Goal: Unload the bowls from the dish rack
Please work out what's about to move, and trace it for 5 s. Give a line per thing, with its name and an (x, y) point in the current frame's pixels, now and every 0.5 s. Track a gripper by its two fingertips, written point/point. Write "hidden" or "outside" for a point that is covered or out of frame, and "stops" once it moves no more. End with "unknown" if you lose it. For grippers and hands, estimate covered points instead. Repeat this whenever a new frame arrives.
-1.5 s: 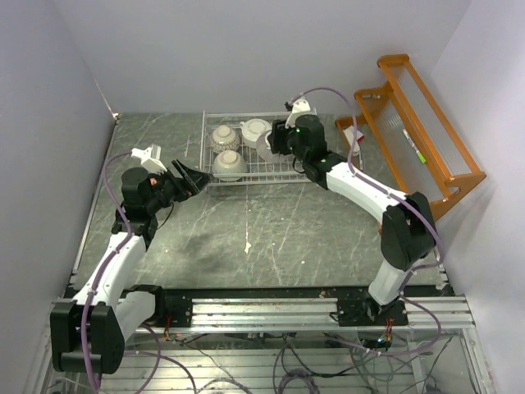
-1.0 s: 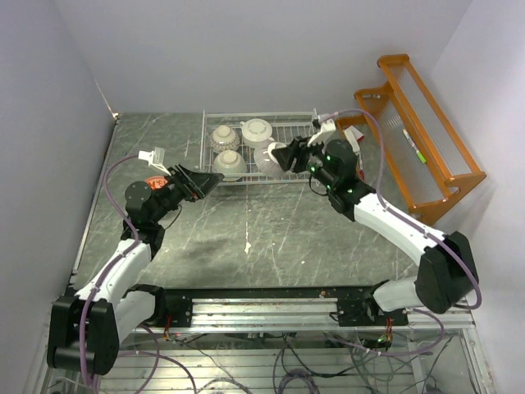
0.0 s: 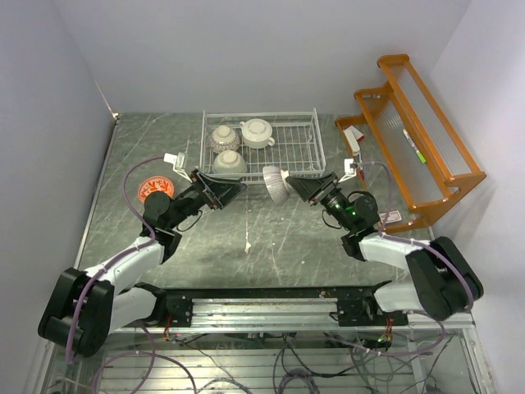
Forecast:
purple striped bowl: (276, 185) (276, 187) (275, 190) (273, 191) (273, 191) (272, 192) (272, 192) (271, 193) (263, 187) hidden hidden
robot's left gripper: (240, 182)/(246, 185) (251, 190)/(257, 193) (263, 195)/(268, 199) (267, 193)/(271, 196) (274, 193)/(277, 193) (279, 192)/(280, 193) (279, 193)/(279, 193) (275, 194)/(276, 194) (271, 190)/(272, 191) (235, 183)/(235, 183) (185, 182)/(186, 181)
robot's right gripper: (288, 177)/(291, 177) (288, 176)/(288, 176) (286, 182)/(286, 184) (285, 184)/(285, 186) (285, 184)/(285, 186) (285, 184)/(285, 186) (284, 184)/(285, 187) (283, 186)/(283, 189) (286, 185)/(286, 190) stops

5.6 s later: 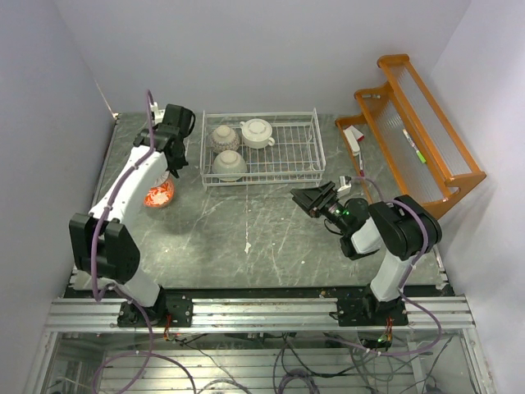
purple striped bowl: (157, 171) (156, 185) (154, 190) (155, 192) (154, 192) stops
robot's left gripper: (170, 168)/(170, 167) (172, 182)/(172, 182) (172, 188)/(173, 188) (173, 190)/(173, 190) (171, 192)/(172, 192) (167, 192)/(170, 191) (163, 193)/(169, 192) (160, 190)/(169, 188) (160, 188)/(167, 186) (161, 191)/(169, 189) (162, 193)/(170, 192)
robot's right gripper: (292, 190)/(293, 196) (297, 191)/(298, 197) (300, 192)/(301, 198) (302, 192)/(303, 198) (304, 192)/(305, 199) (305, 192)/(306, 199) (305, 193)/(306, 199) (304, 195)/(306, 202) (304, 196)/(306, 202) (304, 196)/(305, 203) (303, 192)/(304, 197)

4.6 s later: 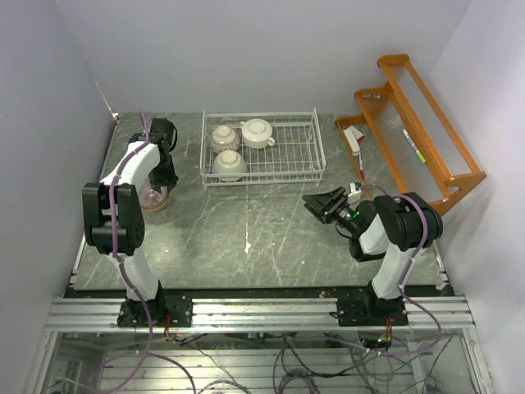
robot's left gripper: (162, 192)/(169, 191) (161, 190)/(170, 188) (164, 172)/(177, 168) (166, 172)/(187, 167) (154, 169)/(177, 163) stops
robot's right gripper: (304, 196)/(305, 203) (302, 191)/(304, 196) (275, 162)/(280, 161) (239, 141)/(255, 139) (218, 154)/(240, 146) (218, 154)/(239, 146) (217, 156)/(238, 148) (216, 157)/(237, 148) (217, 161)/(235, 152) (219, 159)/(233, 153) (219, 157)/(232, 151)

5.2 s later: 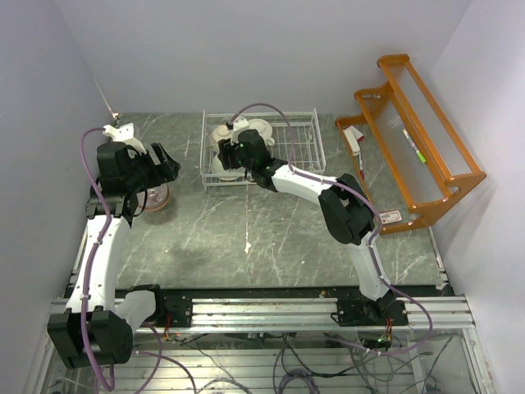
pale green patterned bowl: (229, 165) (231, 163) (237, 158) (246, 152) (256, 153) (262, 170) (269, 186) (276, 186) (278, 189) (278, 192) (279, 195)
robot's left gripper: (156, 171)/(178, 165) (156, 171)/(179, 165) (157, 171)/(179, 165) (159, 166)/(177, 162) (171, 170)/(191, 163) (183, 170)/(195, 164) (212, 185)/(220, 181) (242, 204)/(250, 201) (261, 207)/(270, 208) (265, 200)/(275, 200) (273, 192)/(282, 192)
robot's right gripper: (220, 156)/(232, 151) (223, 155)/(235, 150) (227, 145)/(241, 140) (242, 140)/(255, 136) (258, 138)/(270, 135) (263, 160)/(273, 158) (276, 174)/(282, 174) (288, 173)/(290, 174) (289, 177)/(290, 179) (288, 180)/(290, 182) (289, 182)/(290, 185)

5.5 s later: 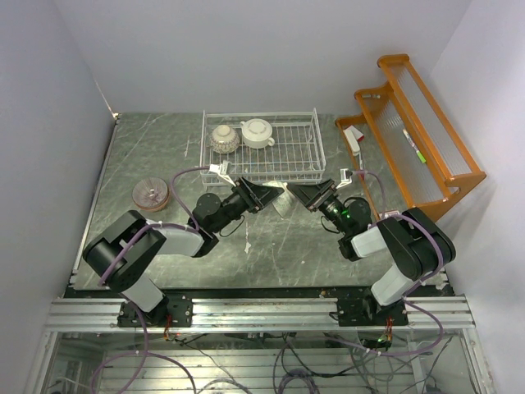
pale green patterned bowl: (279, 198) (279, 197) (278, 195) (270, 195) (255, 181) hidden (160, 188) (150, 187) (145, 187) (148, 189) (150, 190)
robot's left gripper: (280, 191)/(284, 190) (281, 191)/(282, 190) (283, 191)/(283, 191) (274, 195)/(274, 195) (260, 179)/(260, 179) (209, 178)/(209, 178) (178, 192)/(178, 192) (164, 185)/(164, 185) (158, 185)/(158, 185) (163, 185)/(163, 185) (167, 187)/(167, 187)
robot's right gripper: (288, 185)/(290, 187) (288, 184)/(290, 187) (289, 185)/(290, 187) (291, 188)/(292, 190) (294, 186)/(295, 189) (295, 186)/(296, 189) (296, 187)/(298, 191) (296, 189)/(298, 193) stops

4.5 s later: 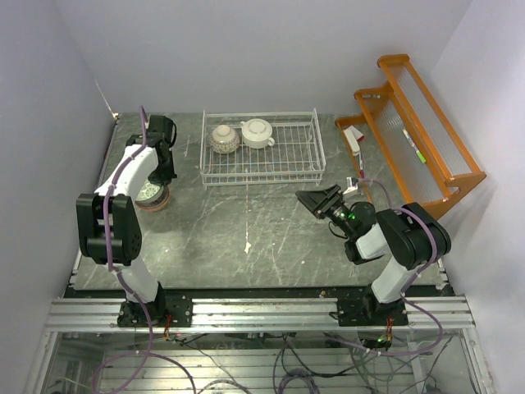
robot's left gripper: (164, 185)/(164, 185) (167, 188)/(167, 188) (164, 189)/(167, 189) (164, 189)/(167, 189) (159, 187)/(167, 186) (157, 176)/(168, 174) (174, 182)/(194, 180) (178, 189)/(197, 187) stops
robot's right gripper: (297, 192)/(299, 196) (297, 193)/(298, 197) (296, 193)/(297, 197) (295, 194)/(297, 198) (295, 194)/(297, 198) (293, 186)/(294, 189) (276, 150)/(281, 150) (249, 130)/(263, 130) (216, 136)/(236, 129) (214, 133)/(234, 125) (214, 133)/(233, 125)

